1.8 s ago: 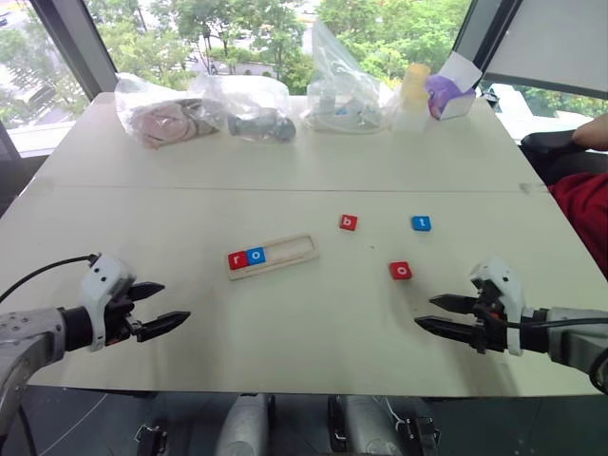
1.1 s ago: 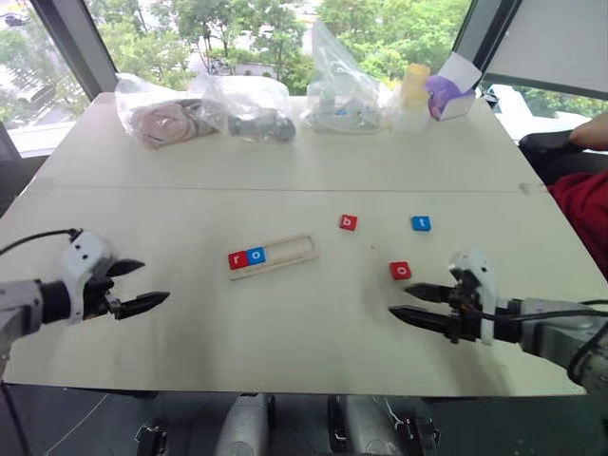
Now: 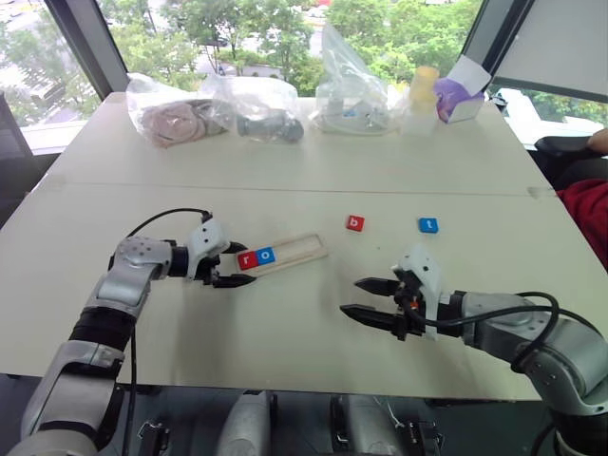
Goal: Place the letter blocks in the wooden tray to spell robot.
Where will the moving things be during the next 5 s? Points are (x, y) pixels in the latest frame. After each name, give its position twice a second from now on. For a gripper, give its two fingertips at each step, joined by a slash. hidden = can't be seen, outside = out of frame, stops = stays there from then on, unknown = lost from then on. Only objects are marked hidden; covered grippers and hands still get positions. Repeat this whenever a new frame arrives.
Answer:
wooden tray: (282, 256) (300, 272) (304, 278) stops
red letter r block: (247, 260) (265, 269) (269, 273) (263, 274) (261, 274) (260, 274) (259, 274) (259, 274) (260, 274) stops
blue letter o block: (265, 256) (283, 268) (288, 274) (281, 274) stops
red letter b block: (355, 223) (352, 223) (344, 221) (336, 220) (334, 219) (333, 219) (369, 227) (423, 258) (418, 286) stops
red letter o block: hidden (403, 270) (397, 268) (389, 266) hidden hidden hidden (385, 264) (386, 264) stops
blue letter t block: (428, 225) (425, 224) (417, 221) hidden (406, 217) stops
left gripper: (248, 248)/(257, 278) (268, 256)/(270, 288) (269, 257)/(267, 293) (242, 254)/(244, 293) (227, 232)/(243, 269) (231, 232)/(249, 268) (248, 235)/(264, 274) (272, 244)/(283, 286) (276, 252)/(285, 294) (275, 253)/(280, 298) (269, 260)/(269, 309)
right gripper: (353, 283)/(339, 307) (386, 280)/(368, 299) (395, 250)/(373, 264) (370, 209)/(345, 218) (346, 215)/(313, 224) (343, 216)/(319, 221) (378, 225)/(358, 227) (432, 255)/(410, 256) (430, 276)/(397, 278) (438, 269)/(405, 289) (435, 266)/(418, 302)

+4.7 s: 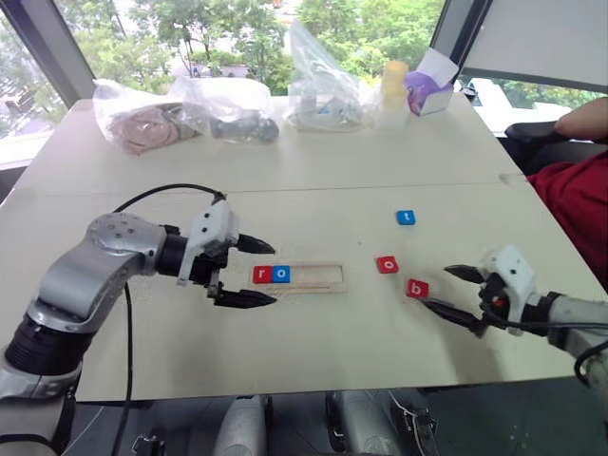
red letter b block: (417, 289) (421, 291) (411, 284) (356, 260) (301, 272) stops
red letter o block: (387, 264) (391, 266) (390, 265) (386, 264) (394, 267) (392, 267) (393, 267) (394, 267) (391, 265) (389, 266) (411, 276)
left gripper: (275, 252)/(277, 300) (265, 266)/(264, 315) (255, 262)/(257, 308) (229, 256)/(239, 297) (228, 254)/(241, 296) (232, 257)/(245, 298) (232, 256)/(246, 297) (241, 251)/(255, 292) (271, 240)/(285, 281) (277, 241)/(290, 281) (286, 239)/(298, 280)
right gripper: (443, 268)/(418, 299) (429, 264)/(418, 304) (405, 269)/(400, 294) (349, 251)/(346, 270) (294, 261)/(294, 281) (298, 260)/(298, 280) (297, 255)/(296, 279) (319, 235)/(310, 270) (395, 250)/(364, 262) (401, 257)/(377, 266) (420, 271)/(399, 278)

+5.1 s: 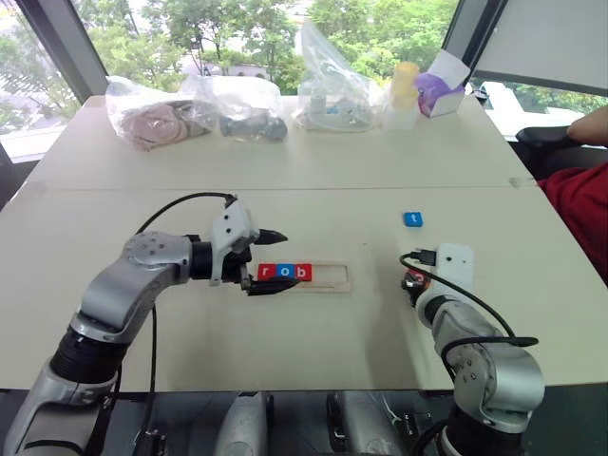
red letter o block: (416, 278) (422, 278) (422, 278) (414, 276) (370, 266) (324, 269) (321, 272) (322, 268) stops
left gripper: (288, 238)/(300, 280) (291, 243)/(301, 286) (287, 250)/(289, 300) (279, 251)/(284, 301) (247, 242)/(254, 287) (236, 255)/(244, 299) (238, 257)/(247, 300) stops
right gripper: (426, 275)/(405, 281) (439, 260)/(402, 267) (425, 252)/(410, 286) (409, 260)/(401, 289) (365, 257)/(360, 276) (318, 259)/(316, 278) (315, 260)/(313, 284) (316, 249)/(313, 287) (321, 242)/(316, 281) (328, 241)/(322, 279) (331, 253)/(326, 291)

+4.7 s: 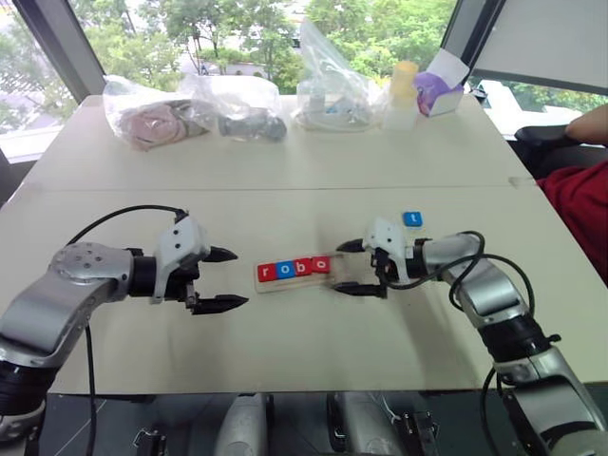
blue letter t block: (412, 219) (412, 219) (412, 219) (412, 219) (408, 218) (407, 227) (398, 256) (400, 263) (400, 263) (396, 264) (371, 262)
left gripper: (238, 256)/(249, 299) (240, 254)/(251, 296) (240, 252)/(252, 295) (271, 224)/(284, 267) (288, 211)/(303, 252) (288, 219)/(302, 260) (301, 247)/(308, 294) (301, 245)/(308, 291) (290, 259)/(294, 309) (275, 258)/(280, 303) (253, 256)/(260, 298)
right gripper: (335, 249)/(330, 287) (328, 255)/(323, 293) (343, 245)/(337, 281) (399, 223)/(373, 238) (422, 215)/(394, 219) (417, 226)/(396, 230) (409, 254)/(388, 257) (432, 214)/(391, 215) (410, 240)/(395, 274) (398, 249)/(390, 274) (368, 252)/(365, 272)

